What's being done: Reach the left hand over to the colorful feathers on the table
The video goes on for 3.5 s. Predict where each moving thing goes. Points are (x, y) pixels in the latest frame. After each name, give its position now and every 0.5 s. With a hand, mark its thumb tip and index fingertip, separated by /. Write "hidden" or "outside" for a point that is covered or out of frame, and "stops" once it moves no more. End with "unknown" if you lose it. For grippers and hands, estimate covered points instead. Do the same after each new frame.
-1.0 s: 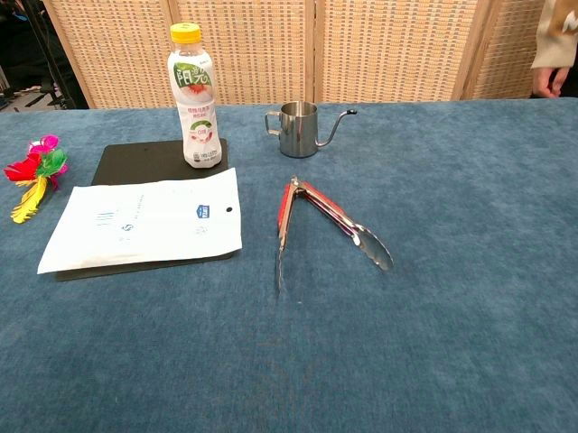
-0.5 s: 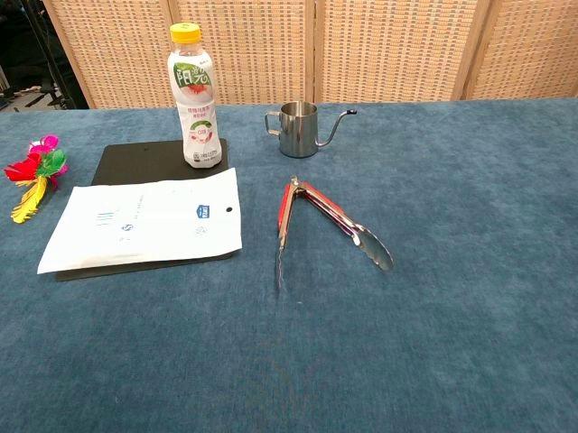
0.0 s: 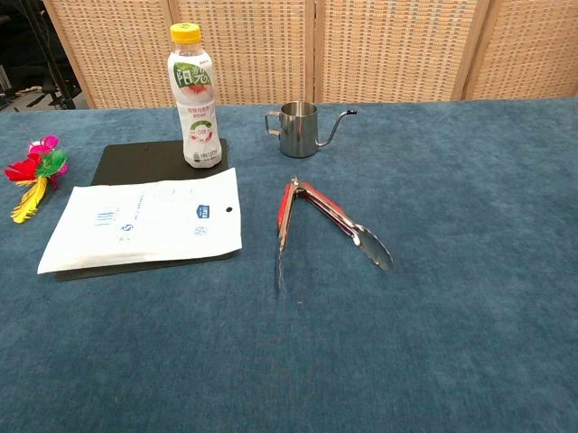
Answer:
colorful feather shuttlecock: (38, 174) (38, 174) (38, 174) (38, 174) (38, 174) (39, 174) (45, 176) (50, 177)
left robot hand: outside outside outside (0, 122)/(42, 105) (1, 118)/(66, 105) (24, 160)/(74, 152) (48, 164)/(90, 158) (61, 164)/(101, 158)

